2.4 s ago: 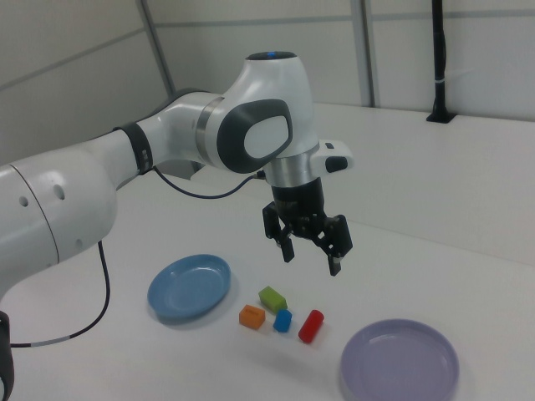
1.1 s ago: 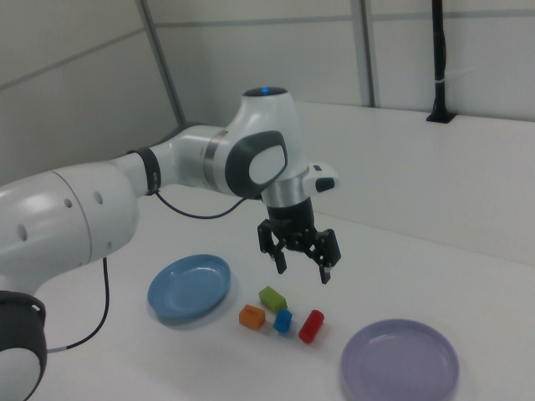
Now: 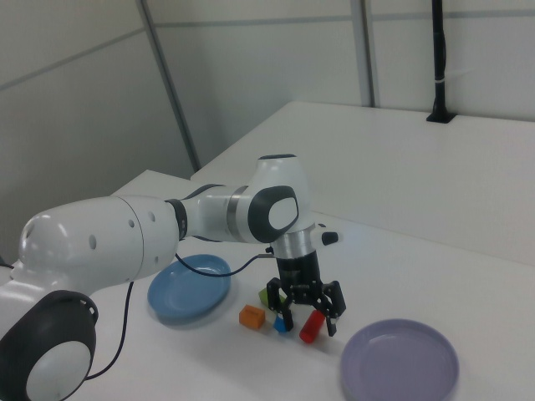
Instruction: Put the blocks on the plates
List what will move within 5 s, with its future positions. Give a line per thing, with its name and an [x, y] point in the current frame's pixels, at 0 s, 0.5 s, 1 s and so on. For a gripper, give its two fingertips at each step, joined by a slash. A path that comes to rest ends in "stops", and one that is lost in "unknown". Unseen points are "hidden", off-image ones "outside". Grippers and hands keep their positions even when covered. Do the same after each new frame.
red cylinder block: [311, 326] [313, 327] [315, 328] [322, 322] [337, 306] [362, 328] [378, 345] [380, 346] stops
gripper: [332, 335]/[292, 330] [328, 325]/[291, 321] [336, 333]/[303, 331] [327, 334]/[314, 334] [340, 312]/[327, 310] [381, 336]/[367, 332] [388, 351]/[373, 346] [402, 348]/[365, 337] [377, 318]/[338, 307] [330, 294]/[294, 287] [302, 306]/[266, 300]

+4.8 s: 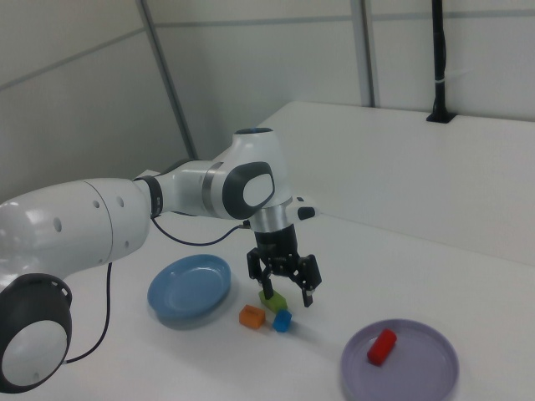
green block: [273, 300] [273, 300] [273, 300] [273, 300] [273, 300] [273, 299] [256, 292] [227, 281] [208, 274] [209, 277] [209, 280]
gripper: [308, 305]/[272, 298] [288, 301]/[252, 296] [288, 298]/[256, 291] [282, 300]/[255, 289] [284, 301]/[257, 290] [285, 307]/[261, 298] [284, 303]/[264, 296] [242, 273]/[222, 267] [215, 280]/[194, 276] [213, 280]/[186, 276] [242, 280]/[211, 275]

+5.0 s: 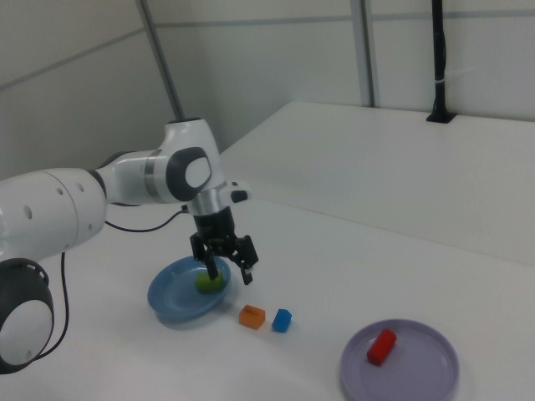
orange block: [252, 317] [252, 317] [252, 317] [252, 317] [250, 316] [248, 313] [252, 303] [210, 290] [188, 287] [193, 298] [194, 300]
gripper: [246, 282]/[215, 277] [266, 306]/[232, 301] [269, 320]/[234, 316] [266, 325]/[232, 321] [264, 324]/[232, 320] [260, 322]/[241, 321] [266, 313]/[247, 311] [226, 281]/[207, 279] [198, 295]/[180, 294] [201, 304]/[182, 304] [218, 281]/[186, 280]

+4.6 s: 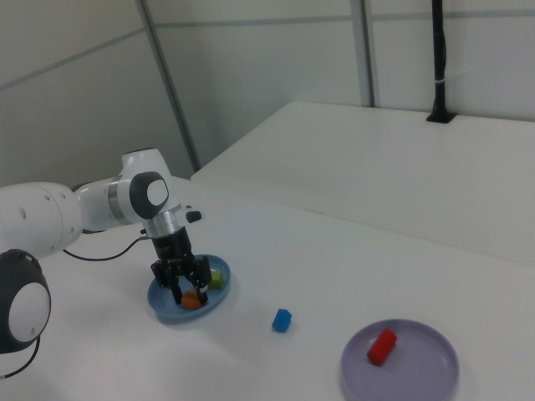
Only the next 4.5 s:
blue block: [283, 321] [283, 321] [283, 321] [283, 321] [309, 330] [350, 344] [391, 358] [406, 369] [407, 378] [407, 385]
gripper: [203, 302]/[182, 303] [226, 279]/[195, 277] [292, 307]/[257, 299] [296, 326]/[261, 318] [292, 328]/[274, 325] [296, 310]/[282, 307] [391, 344]/[375, 336] [413, 396]/[397, 386] [425, 375]/[389, 351] [430, 311]/[387, 286]

